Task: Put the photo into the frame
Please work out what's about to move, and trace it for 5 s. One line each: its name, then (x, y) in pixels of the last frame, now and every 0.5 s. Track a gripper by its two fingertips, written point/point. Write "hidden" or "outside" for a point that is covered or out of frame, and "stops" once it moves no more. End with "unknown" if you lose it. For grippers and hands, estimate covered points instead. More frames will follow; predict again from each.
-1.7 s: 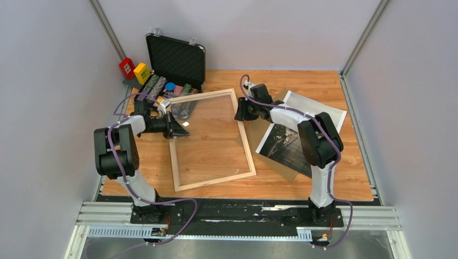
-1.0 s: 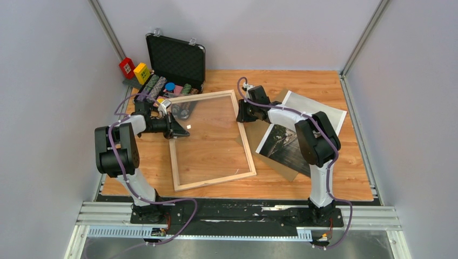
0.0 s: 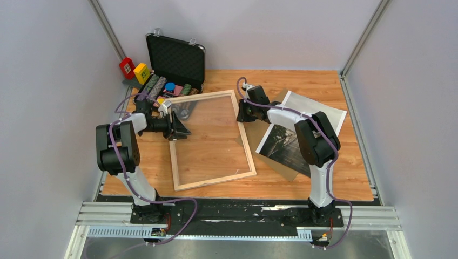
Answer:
robot's left gripper: (187, 137)/(191, 133) (184, 138)/(192, 130) (181, 138)/(191, 130) (177, 139)/(189, 132) (173, 137)/(186, 131) (171, 136)/(184, 130) (167, 133)/(182, 129) (160, 131)/(175, 128) (165, 137)/(174, 135) (168, 138)/(173, 137) (169, 138)/(172, 138)

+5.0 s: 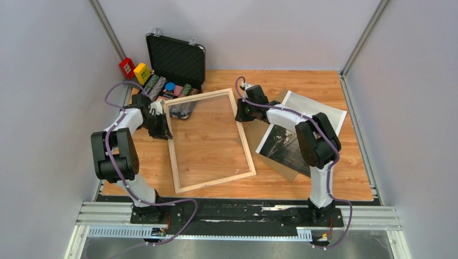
wooden picture frame: (207, 139) (203, 137) stops
robot's left gripper: (169, 138)/(172, 138) (166, 130)/(169, 129) (165, 131)/(167, 130) (163, 127)/(166, 126) (164, 127)/(167, 127) (166, 129)/(168, 128) (165, 129)/(169, 128) (162, 126)/(173, 124) (153, 118)/(171, 116) (167, 110)/(183, 112) (213, 102)/(227, 111)
robot's right gripper: (236, 119)/(239, 119) (235, 122)/(238, 122) (233, 121)/(236, 121) (232, 122)/(234, 121) (232, 122)/(235, 121) (234, 121)/(237, 121) (230, 122)/(237, 121) (227, 121)/(237, 119) (229, 112)/(243, 109) (268, 89)/(282, 89) (307, 106)/(324, 107)

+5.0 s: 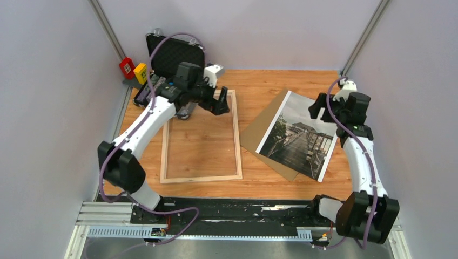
robot's left gripper: (215, 102)/(230, 111) (258, 111)/(272, 119) (265, 118)/(279, 124) (269, 124)/(283, 129) (273, 126)/(285, 131) (272, 126)/(285, 131) (270, 126)/(284, 130) (271, 127)/(284, 131) (272, 128)/(284, 131) (274, 131)/(285, 134) (274, 132)/(285, 135)
robot's right gripper: (309, 108)/(326, 109) (328, 134)/(343, 140) (327, 145)/(338, 154) (327, 145)/(337, 154) (327, 141)/(335, 150) (327, 138)/(334, 147) (331, 140)/(340, 150) (328, 137)/(335, 147) (326, 134)/(331, 144) (325, 134)/(329, 142) (328, 137)/(328, 137)

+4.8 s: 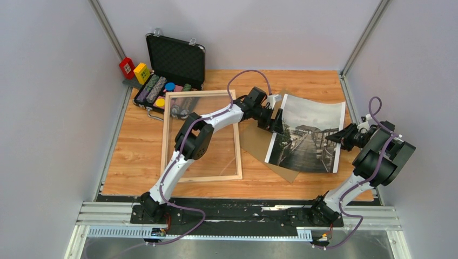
black-and-white photo: (307, 134) (307, 119) (307, 105) (292, 101) (273, 111) (265, 117) (264, 118) (265, 119) (265, 120) (256, 122) (244, 124)
robot's left gripper: (274, 132)/(285, 135) (268, 131)/(280, 134) (260, 106)/(273, 109) (251, 95)/(263, 87) (234, 97)/(242, 82) (234, 102)/(242, 87) (240, 109)/(248, 96) (245, 108)/(247, 104) (245, 107)/(245, 107) (242, 109)/(242, 109) (228, 116)/(228, 116)
robot's right gripper: (327, 137)/(327, 139) (336, 124)/(336, 125) (321, 95)/(322, 95) (282, 91)/(282, 91) (258, 101)/(258, 101) (247, 109)/(248, 109) (245, 111)/(245, 111) (243, 114)/(247, 112) (241, 114)/(255, 106) (258, 104)/(275, 98) (263, 112)/(280, 106)

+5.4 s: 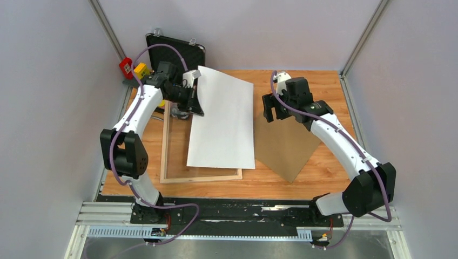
black-and-white photo: (223, 121) (205, 128) (200, 132) stops
robot's left gripper: (203, 114)/(203, 114) (183, 120)/(183, 120) (178, 126)/(178, 126) (181, 124)/(181, 124) (180, 128)/(180, 128) (179, 127)/(179, 127) (180, 127)/(180, 127) (179, 126)/(179, 126) (179, 127)/(179, 127) (174, 127)/(181, 126) (169, 128)/(184, 125)

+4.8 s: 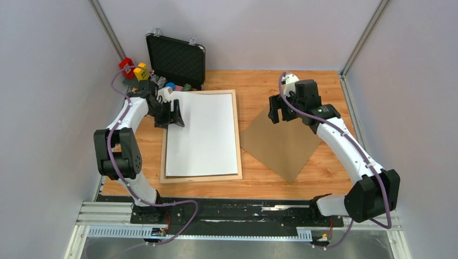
robot's left gripper: (170, 128)/(183, 125) (168, 127)/(184, 124) (167, 127)/(183, 124) (164, 125)/(181, 123) (171, 109)/(188, 114) (206, 105)/(220, 115) (240, 110)/(252, 121) (252, 116)/(265, 124) (252, 118)/(266, 125) (256, 123)/(269, 127) (256, 125)/(269, 127)
robot's right gripper: (270, 116)/(286, 110) (270, 115)/(286, 110) (270, 115)/(286, 110) (271, 116)/(288, 111) (276, 118)/(296, 112) (305, 120)/(324, 127) (319, 122)/(335, 134) (318, 132)/(330, 146) (315, 135)/(325, 150) (313, 133)/(320, 148) (315, 129)/(320, 144)

